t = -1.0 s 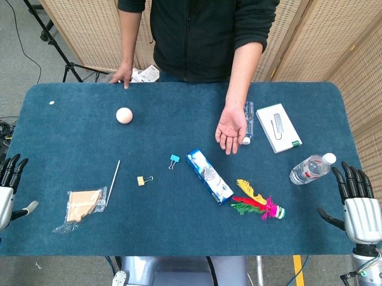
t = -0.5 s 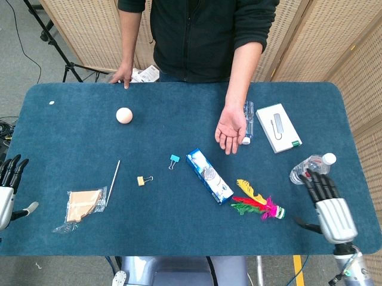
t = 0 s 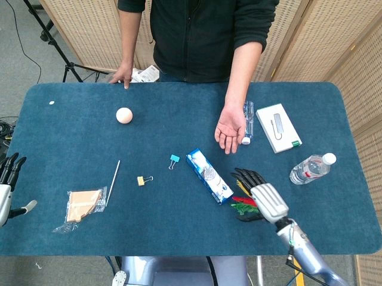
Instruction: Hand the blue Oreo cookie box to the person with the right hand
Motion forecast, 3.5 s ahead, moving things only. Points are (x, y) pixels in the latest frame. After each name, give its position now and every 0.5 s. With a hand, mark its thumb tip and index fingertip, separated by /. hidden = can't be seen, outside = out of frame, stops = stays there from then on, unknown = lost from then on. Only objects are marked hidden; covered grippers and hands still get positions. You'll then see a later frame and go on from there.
blue Oreo cookie box: (209, 176) (209, 176) (210, 177) (212, 176) (215, 173) (229, 161) (237, 132) (236, 130)
right robot hand: (237, 217)/(231, 173) (208, 203)/(204, 163) (203, 190)/(203, 154) (209, 188)/(210, 160) (213, 187)/(212, 158) (226, 173)/(228, 145) (236, 146)/(235, 116) (233, 143)/(232, 110)

